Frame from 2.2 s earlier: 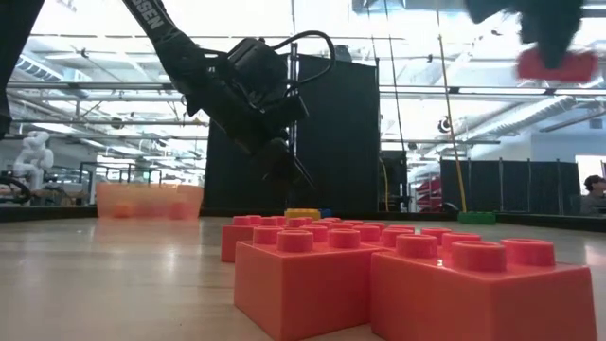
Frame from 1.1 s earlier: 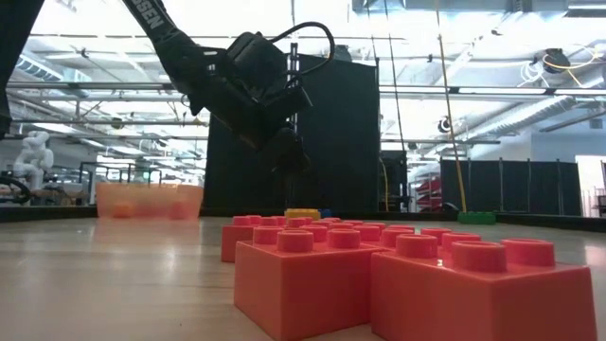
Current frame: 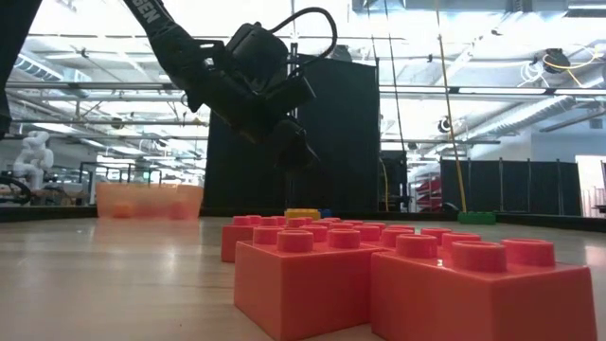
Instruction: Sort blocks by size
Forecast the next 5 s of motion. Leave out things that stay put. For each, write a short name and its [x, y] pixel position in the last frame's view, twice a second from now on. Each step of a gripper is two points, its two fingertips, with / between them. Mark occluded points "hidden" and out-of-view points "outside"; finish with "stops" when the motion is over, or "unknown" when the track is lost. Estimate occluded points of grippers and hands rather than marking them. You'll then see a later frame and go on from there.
robot's left gripper: [325, 170]/[329, 177] [329, 165]/[333, 171] [331, 163]/[334, 170] [328, 167]/[331, 174] [329, 165]/[332, 173] [330, 161]/[333, 170] [324, 170]/[326, 179] [318, 176]/[320, 186] stops
robot's right gripper: outside outside [489, 140]/[487, 131] [471, 163]/[472, 157] [487, 196]/[482, 191] [454, 208]/[455, 205] [461, 215]/[462, 211] [478, 215]/[481, 212] [480, 213]/[481, 212] [470, 207]/[471, 207] [441, 184]/[444, 184]

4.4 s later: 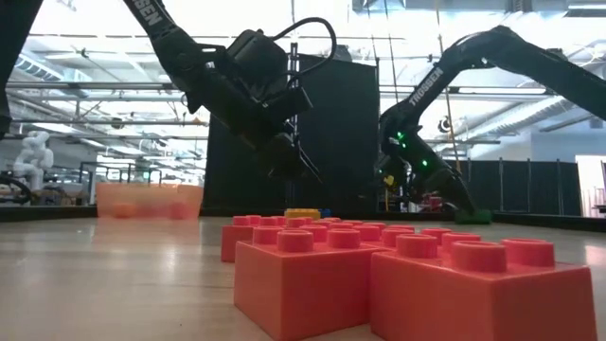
long green block: [473, 217] [472, 217] [471, 218] [470, 218] [470, 218] [471, 218] [473, 218] [470, 218] [464, 218] stops
robot's right gripper: [476, 211]/[477, 210] [443, 182]/[445, 182] [457, 208]/[461, 203] [459, 214]/[465, 209] [457, 217]/[464, 214] [461, 214]/[468, 211] [469, 216]/[475, 214] [473, 213]/[475, 212] [452, 210]/[453, 210] [418, 197]/[420, 197] [447, 207]/[448, 207]

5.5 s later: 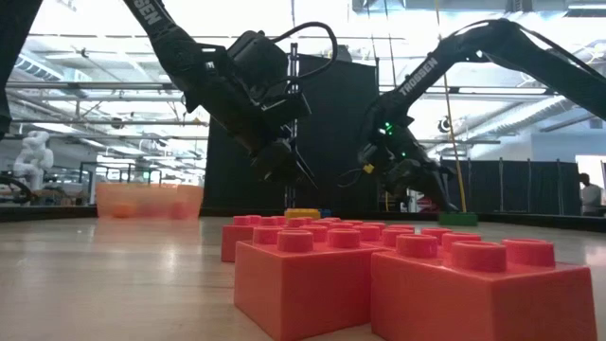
long green block: [458, 219] [453, 219] [453, 219] [453, 219] [453, 219] [453, 219] [453, 219] [453, 219] [443, 219] [418, 219] [413, 219]
robot's left gripper: [312, 179]/[314, 191] [313, 178]/[316, 189] [313, 179]/[315, 190] [308, 183]/[309, 196] [299, 191]/[299, 205] [290, 196]/[290, 210] [293, 195]/[293, 210] [291, 193]/[290, 209] stops
robot's right gripper: [451, 209]/[451, 209] [432, 203]/[432, 203] [388, 187]/[388, 187] [399, 212]/[399, 212] [432, 211]/[432, 211] [447, 174]/[447, 174] [463, 196]/[463, 195] [435, 200]/[435, 200] [447, 214]/[447, 214] [412, 210]/[413, 210] [408, 183]/[409, 183]

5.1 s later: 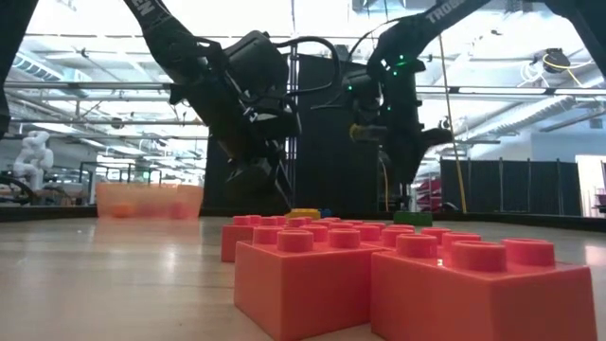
long green block: [413, 219] [413, 219] [413, 219] [412, 218] [404, 199] [411, 148] hidden hidden hidden hidden hidden
robot's right gripper: [408, 184]/[411, 184] [414, 202]/[429, 197] [409, 213]/[418, 208] [410, 223]/[415, 220] [403, 206]/[408, 203] [384, 145]/[390, 145] [459, 116]/[466, 116] [542, 69]/[550, 74] outside outside outside

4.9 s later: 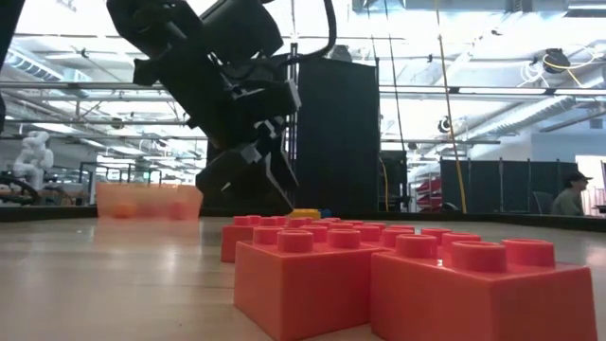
long red block: [275, 240] [275, 240] [275, 240] [273, 240] [270, 239] [275, 238] [292, 221] [393, 134] [564, 41] hidden hidden
robot's left gripper: [297, 190]/[290, 210] [306, 138]/[289, 149] [243, 127]/[197, 129] [222, 113]/[189, 110] [210, 141]/[182, 140] [210, 141]/[183, 141] [211, 143]/[192, 144] [218, 137]/[206, 146] [222, 139]/[213, 149] stops
robot's right gripper: outside [474, 78]/[499, 107] [325, 126]/[353, 154] [264, 157]/[289, 170] [271, 218]/[293, 219] [299, 242]/[317, 237] [303, 232]/[315, 231] [410, 132]/[415, 146] outside outside outside

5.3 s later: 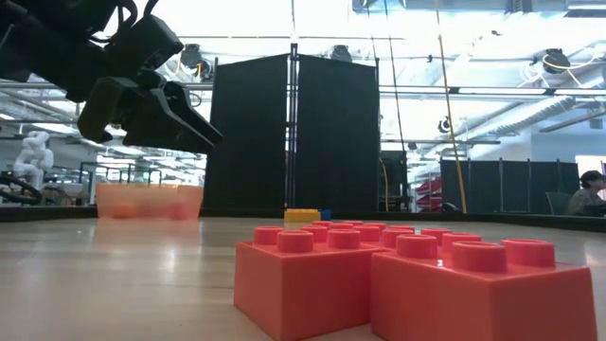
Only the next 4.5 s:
long red block: [388, 261] [388, 261] [388, 261] [356, 261] [336, 260] [331, 259] [334, 256] [360, 225] hidden hidden
square red block: [309, 282] [309, 282] [309, 282] [256, 288] [235, 291] stops
square red block: [481, 296] [481, 296] [481, 296] [497, 299] [504, 300] stops
robot's left gripper: [222, 140]/[212, 149] [222, 140]/[212, 148] [222, 141]/[211, 150] [221, 142]/[210, 150] [221, 142]/[210, 150] [212, 119]/[168, 110] [215, 117]/[173, 109] [214, 120]/[171, 114] [211, 124]/[167, 120] [210, 124]/[166, 120]
robot's right gripper: outside outside [349, 102]/[384, 148] [315, 217]/[361, 248] [323, 216]/[363, 233] [296, 163]/[335, 198] [346, 260]/[371, 260] [379, 252]/[387, 252] outside/[591, 102] outside

